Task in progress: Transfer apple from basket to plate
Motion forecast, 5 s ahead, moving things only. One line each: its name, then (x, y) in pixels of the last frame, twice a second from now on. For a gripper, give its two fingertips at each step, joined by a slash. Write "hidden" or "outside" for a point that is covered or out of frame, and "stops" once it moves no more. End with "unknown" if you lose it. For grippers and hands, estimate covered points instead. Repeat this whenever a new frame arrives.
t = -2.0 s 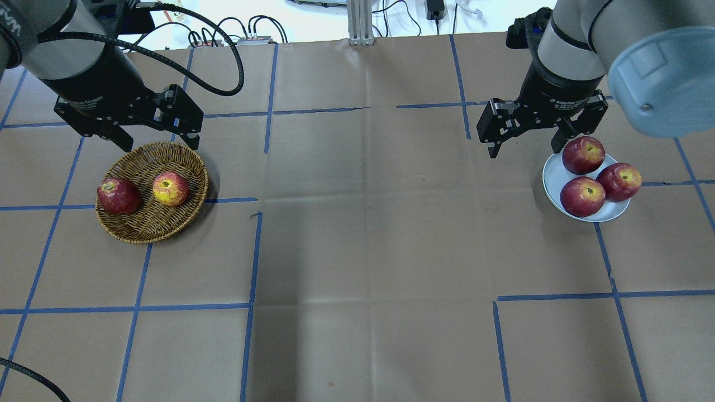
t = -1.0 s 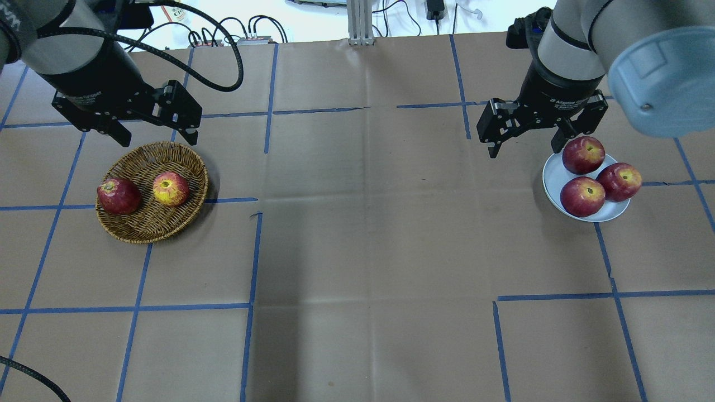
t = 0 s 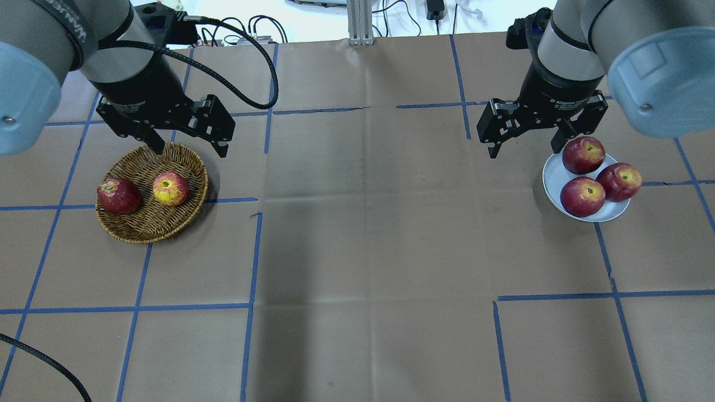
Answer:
red-yellow apple: (170, 189) (170, 189) (170, 189) (170, 189) (170, 189) (170, 189) (170, 189) (168, 186) (174, 168) (248, 159) (329, 174)
robot's left gripper: (169, 149)/(226, 152) (173, 155)/(225, 161) (147, 163)/(190, 176) (140, 163)/(176, 178) (153, 166)/(183, 184) (157, 171)/(186, 188) (162, 179)/(190, 195) (169, 185)/(189, 196) (173, 161)/(190, 171) (244, 153)/(265, 160) (325, 169)/(347, 172)

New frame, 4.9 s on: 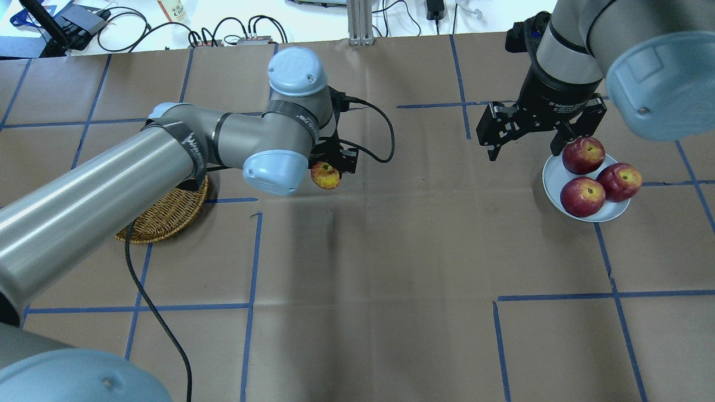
red-yellow apple: (326, 173) (345, 176) (364, 179) stops
robot's left gripper: (314, 169)/(336, 172) (355, 175)/(377, 177) (359, 178)/(380, 180) (353, 179)/(382, 182) (333, 159)/(374, 163) (254, 125)/(302, 130) (201, 123)/(253, 123) (171, 116)/(225, 112) (184, 142)/(239, 141) (175, 154)/(233, 159) (174, 160)/(232, 165)
robot's right gripper: (494, 154)/(552, 150) (494, 154)/(552, 150) (494, 154)/(552, 150) (494, 154)/(552, 150) (494, 156)/(551, 152) (493, 157)/(551, 153) (490, 148)/(548, 144) (420, 131)/(475, 129) (352, 136)/(399, 136) (348, 159)/(390, 159) (351, 171)/(390, 171)

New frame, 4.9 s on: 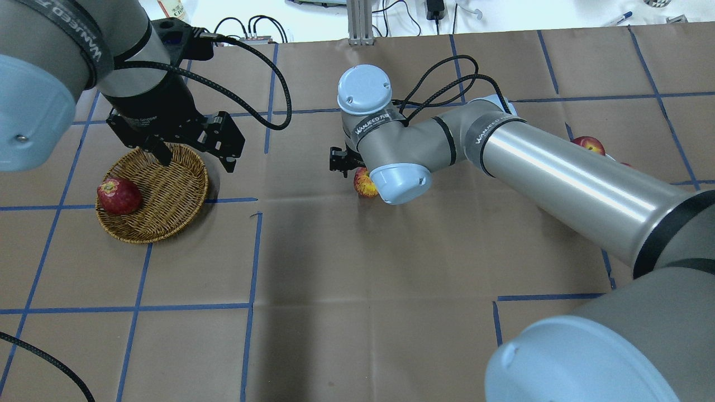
red-yellow apple: (369, 180) (369, 180) (371, 178) (384, 151) (467, 147) (556, 145) (637, 145) (628, 162) (621, 164) (613, 165) (609, 167)
robot's right gripper: (351, 170)/(391, 171) (354, 176)/(391, 176) (363, 175)/(386, 175) (374, 148)/(399, 148) (446, 126)/(474, 125) (550, 132)/(580, 128) (616, 145)/(645, 140) (610, 163)/(637, 158) (604, 162)/(630, 157) (597, 164)/(622, 160) (595, 167)/(619, 163)

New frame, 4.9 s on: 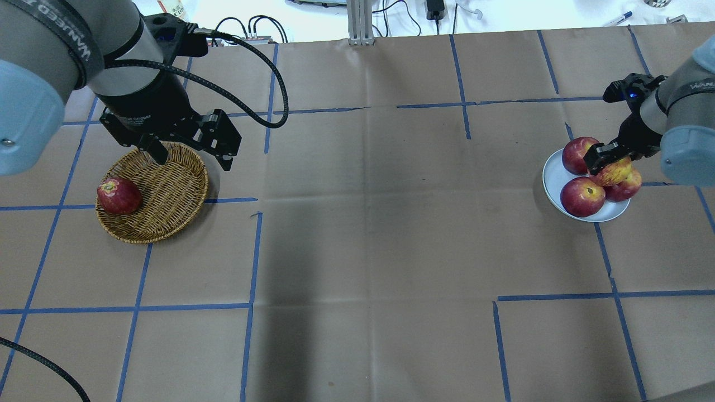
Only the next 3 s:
robot's right gripper: (595, 167)/(619, 162) (592, 166)/(631, 158) (601, 142)/(646, 133) (578, 129)/(629, 120) (512, 142)/(570, 140) (493, 139)/(554, 137) (493, 139)/(554, 136)

